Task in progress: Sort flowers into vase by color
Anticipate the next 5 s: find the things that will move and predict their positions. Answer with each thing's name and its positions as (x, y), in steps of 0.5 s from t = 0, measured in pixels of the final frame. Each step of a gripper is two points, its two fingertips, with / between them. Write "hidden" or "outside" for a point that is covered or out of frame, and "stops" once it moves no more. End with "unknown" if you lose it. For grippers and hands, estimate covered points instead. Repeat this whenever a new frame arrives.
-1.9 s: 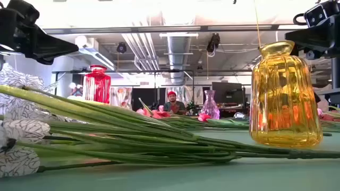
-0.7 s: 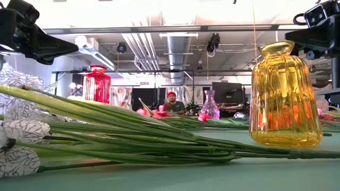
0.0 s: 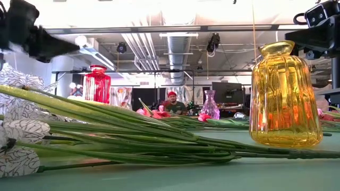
white flower bunch: hidden hidden hidden hidden hidden hidden hidden hidden hidden (37, 95) (40, 78)
robot's left gripper: (78, 46)/(78, 45) (75, 21)/(75, 18) (81, 28)/(81, 28) (77, 45)/(77, 45) (33, 61)/(34, 61) (9, 71)/(15, 67) outside outside outside outside outside
robot's right gripper: (285, 47)/(265, 55) (270, 50)/(261, 64) (260, 50)/(260, 68) (258, 46)/(260, 65) (258, 30)/(257, 53) (255, 42)/(260, 60) (257, 51)/(261, 67) (257, 54)/(262, 70) stops

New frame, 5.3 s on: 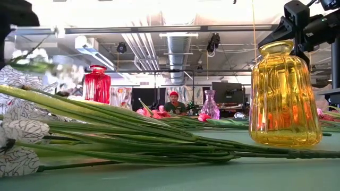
white flower bunch: (42, 65) (72, 40) hidden hidden (109, 5) (106, 8) (103, 12) (102, 18) (105, 26) (108, 30) (110, 30)
robot's left gripper: outside (60, 7)/(60, 7) outside outside outside (105, 7)/(105, 7) (106, 14)/(106, 14) (106, 23)/(105, 21) (107, 46)/(102, 39) (102, 72)/(96, 60) (79, 84)/(69, 75)
robot's right gripper: (256, 55)/(262, 71) (256, 55)/(262, 70) (256, 56)/(262, 70) (256, 56)/(262, 70) (254, 63)/(264, 74) (253, 63)/(265, 74) (253, 63)/(265, 74) (253, 63)/(265, 74) (253, 62)/(264, 75) (254, 62)/(263, 76) (249, 56)/(257, 72)

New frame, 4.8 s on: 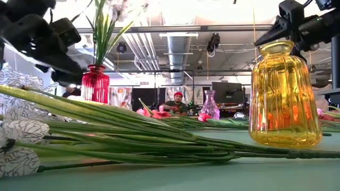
white flower bunch: (108, 29) (111, 32) (114, 34) stops
red tulip: (228, 122) (228, 122) (228, 122) (228, 122) (228, 122) (228, 122) (228, 122) (228, 123) (226, 123) (219, 114) (210, 99)
robot's left gripper: (91, 84)/(82, 73) (75, 74)/(65, 63) (65, 77)/(61, 64) (70, 70)/(70, 59) (57, 80)/(59, 70) (58, 80)/(60, 70) (62, 78)/(66, 70) stops
robot's right gripper: (252, 55)/(259, 72) (249, 64)/(260, 76) (243, 61)/(256, 74) (244, 88)/(258, 94) (242, 104)/(252, 105) (237, 111)/(247, 110) (224, 107)/(235, 106) (228, 125)/(238, 120) (232, 130)/(237, 127) (232, 131)/(233, 131) (220, 109)/(220, 109)

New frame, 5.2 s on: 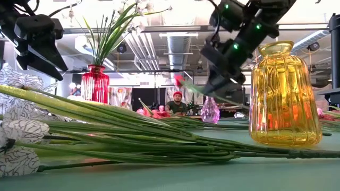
red tulip: (206, 93) (191, 73) (201, 31) (227, 25) (253, 19) (271, 21) (273, 36) (268, 52) (273, 58) stops
robot's left gripper: (62, 78)/(66, 70) (62, 68)/(66, 58) stops
robot's right gripper: (203, 95)/(203, 95) (183, 69)/(184, 69) (191, 18)/(191, 18) outside outside outside outside outside (240, 34)/(237, 47) (222, 72)/(224, 81) (221, 96)/(228, 101)

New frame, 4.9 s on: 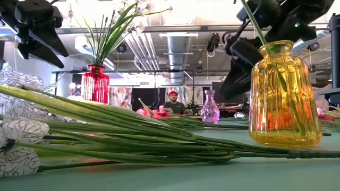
pink flower bunch: (326, 119) (326, 119) (326, 119) (326, 119) (326, 119) (326, 119) (326, 114) (325, 108) (313, 82) (284, 23) hidden
robot's left gripper: (63, 66)/(67, 56) (63, 66)/(67, 56) (63, 65)/(66, 55) (67, 52)/(69, 41) (67, 53)/(69, 42) (67, 53)/(69, 43) (68, 54)/(70, 44) stops
robot's right gripper: (218, 95)/(224, 99) (243, 94)/(253, 95) (254, 92)/(267, 99) (336, 59)/outside outside outside outside outside outside (320, 24)/(320, 25) outside

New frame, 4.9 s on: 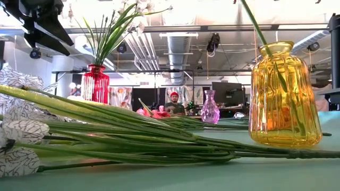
pink flower bunch: hidden (217, 21) (217, 25) (214, 32) (214, 36) (217, 40) (220, 44) (222, 44) (223, 44) (225, 44) (227, 42)
robot's left gripper: (69, 54)/(72, 45) (69, 53)/(72, 45) (70, 53)/(73, 45) (70, 53)/(73, 45) (70, 53)/(73, 45) (69, 54)/(73, 44) (57, 39)/(64, 25) (54, 37)/(56, 25) (34, 40)/(43, 27) (23, 40)/(35, 28) (3, 43)/(23, 32)
robot's right gripper: outside (216, 5)/(216, 5) (214, 22)/(214, 22) (208, 37)/(208, 38) (207, 46)/(210, 47) (213, 50)/(219, 52) (221, 53)/(228, 57) (222, 53)/(229, 59) (229, 60)/(236, 65) (241, 67)/(248, 72) (248, 55)/(254, 64)

